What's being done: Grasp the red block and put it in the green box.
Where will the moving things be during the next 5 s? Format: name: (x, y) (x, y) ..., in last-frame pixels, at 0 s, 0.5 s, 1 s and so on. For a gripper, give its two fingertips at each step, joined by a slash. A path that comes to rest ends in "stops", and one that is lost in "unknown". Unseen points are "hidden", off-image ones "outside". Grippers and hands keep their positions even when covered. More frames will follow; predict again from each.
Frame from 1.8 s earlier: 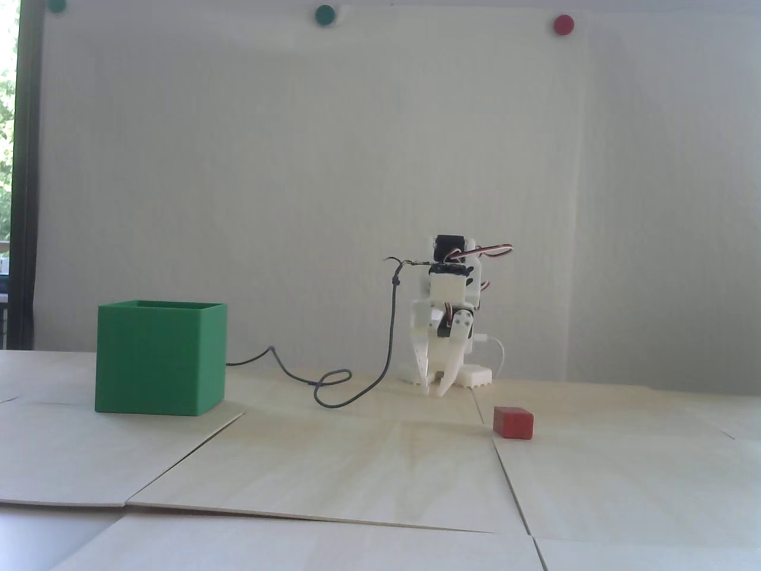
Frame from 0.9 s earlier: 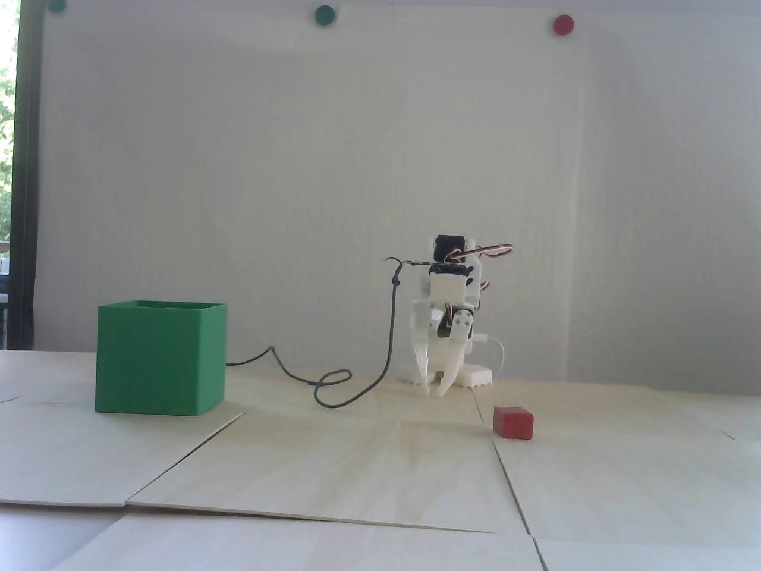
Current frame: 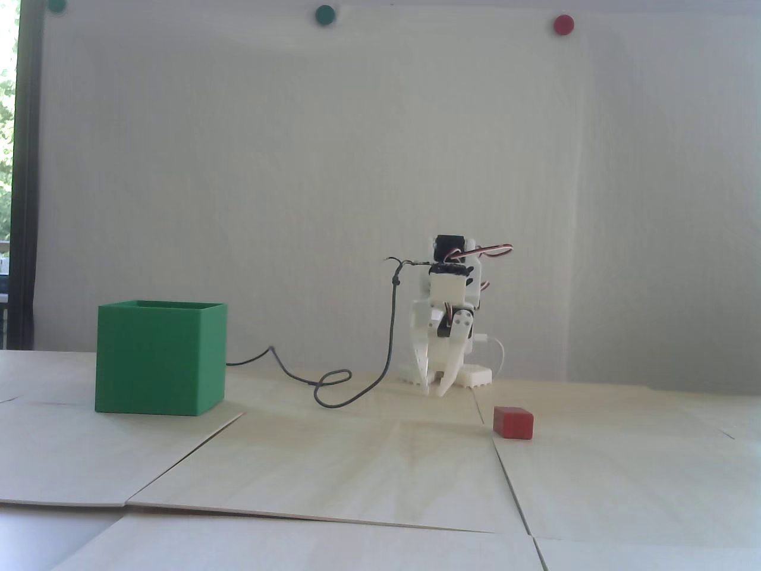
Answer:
gripper: (438, 384)/(438, 384) (438, 384)/(438, 384) (438, 384)/(438, 384) (438, 384)/(438, 384) (438, 384)/(438, 384) (438, 384)/(438, 384) (438, 384)/(438, 384) (438, 384)/(438, 384) (438, 386)/(438, 386) (451, 376)/(451, 376) (495, 331)/(510, 330)

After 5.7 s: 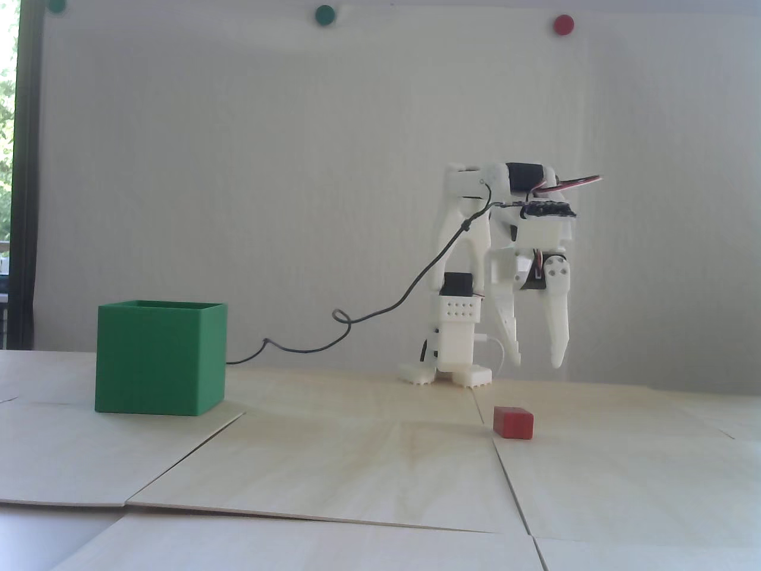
gripper: (532, 360)/(550, 359) (525, 378)/(544, 377) (527, 373)/(546, 372) (527, 392)/(546, 392) (500, 392)/(520, 392) (499, 395)/(519, 395) (490, 412)/(510, 413) (494, 398)/(524, 398) (508, 398)/(538, 399) (506, 398)/(536, 399) (492, 398)/(521, 398)

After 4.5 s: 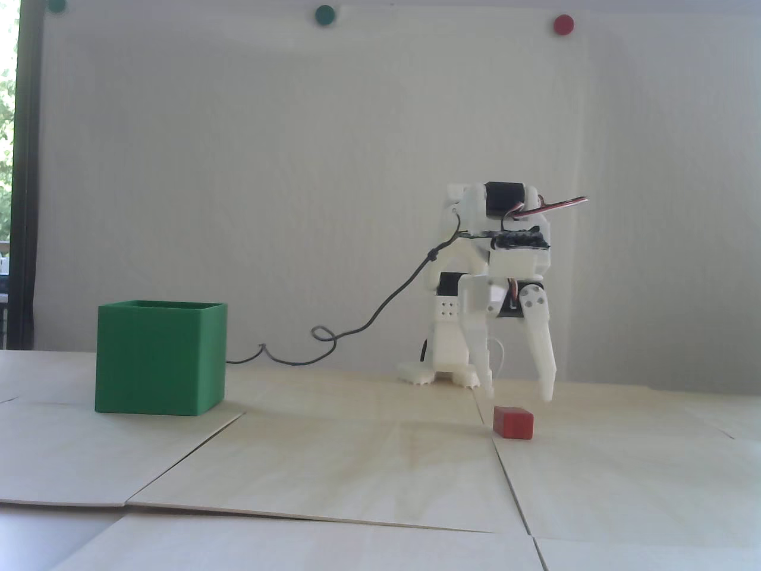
red block: (512, 422) (512, 422) (512, 422) (512, 422) (512, 422) (512, 422) (512, 422) (514, 422) (430, 306) (293, 211) (200, 221)
gripper: (506, 398)/(536, 399) (492, 398)/(521, 398) (488, 417)/(516, 418) (498, 417)/(527, 418) (502, 416)/(532, 417) (500, 417)/(530, 418) (498, 417)/(527, 418) (507, 446)/(527, 447) (449, 320)/(460, 319) (259, 218)/(262, 217) (172, 221)/(173, 219)

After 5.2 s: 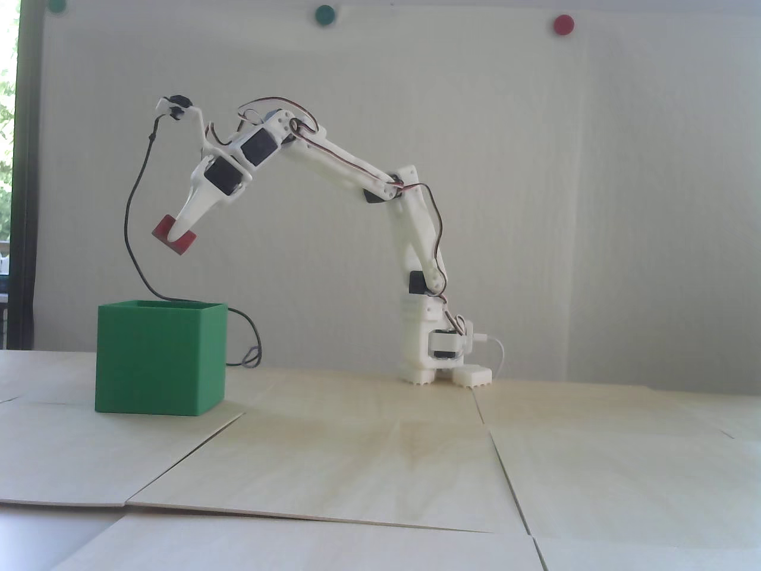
gripper: (162, 231)/(163, 229) (160, 238)/(161, 236) (148, 230)/(150, 228) (158, 231)/(161, 229) (154, 231)/(161, 227) (166, 239)/(172, 235) (331, 207)/(333, 206) (407, 348)/(408, 348) (436, 389)/(437, 389) stops

